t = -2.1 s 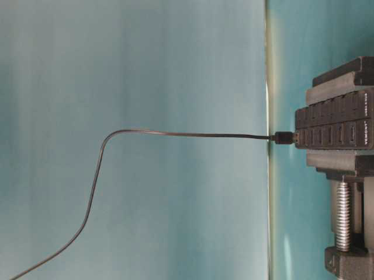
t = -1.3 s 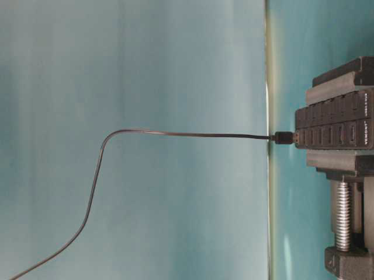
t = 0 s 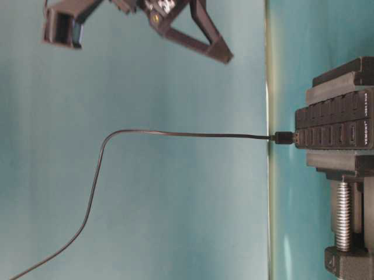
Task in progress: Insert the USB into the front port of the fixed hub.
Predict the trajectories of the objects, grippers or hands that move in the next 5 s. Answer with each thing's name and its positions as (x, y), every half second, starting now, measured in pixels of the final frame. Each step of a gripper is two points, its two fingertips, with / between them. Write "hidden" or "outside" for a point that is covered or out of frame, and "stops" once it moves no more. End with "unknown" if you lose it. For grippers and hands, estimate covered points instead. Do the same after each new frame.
black USB plug: (285, 138) (285, 138) (285, 138) (285, 138) (285, 138) (285, 138) (285, 138) (285, 138) (285, 138) (285, 138) (276, 137)
robot's right gripper: (228, 62)/(228, 62) (243, 91)/(243, 91) (252, 109)/(251, 109) (259, 117)/(251, 116) (267, 127)/(246, 124) (280, 145)/(256, 141) (283, 148)/(259, 143) (284, 146)/(262, 142) (278, 147)/(261, 144) (283, 148)/(266, 144) (276, 146)/(272, 146)

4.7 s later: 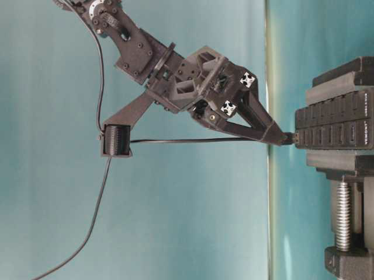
black USB plug: (285, 138) (271, 136) (256, 134) (241, 132) (238, 134) (238, 135) (249, 136) (274, 134) (293, 132) (310, 131) (314, 135)
robot's right gripper: (281, 148)/(268, 145) (275, 146)/(272, 146) (260, 146)/(257, 146) (228, 138)/(226, 138) (221, 142)/(219, 141) (222, 142)/(220, 141) (232, 142)/(231, 142) (260, 141)/(257, 141) (271, 141)/(268, 141) (297, 140)/(293, 140) (300, 146)/(296, 146)

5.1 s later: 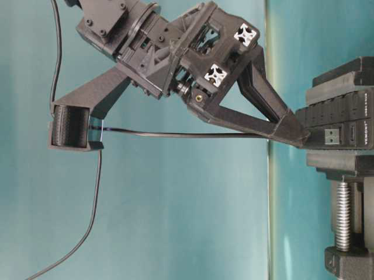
black USB plug: (314, 136) (323, 135) (328, 133) (330, 138) (329, 133) (328, 134) (333, 132) (337, 132) (340, 133) stops
robot's right gripper: (300, 146)/(296, 146) (310, 147)/(305, 147) (314, 142)/(310, 142) (320, 143)/(315, 144) (324, 132)/(319, 132) (324, 132)/(319, 132) (328, 130)/(323, 131) (332, 131)/(327, 131) (342, 132)/(336, 133) stops

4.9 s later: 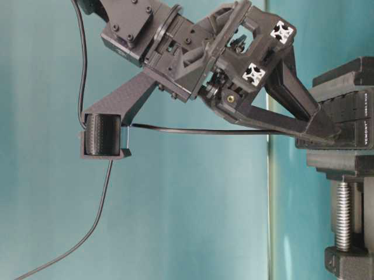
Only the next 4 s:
robot's right gripper: (341, 133)/(336, 134) (352, 131)/(327, 135) (340, 135)/(310, 139) (345, 130)/(310, 134) (312, 121)/(283, 128) (289, 103)/(264, 113) (281, 99)/(258, 111) (289, 94)/(264, 107) (291, 93)/(266, 106)

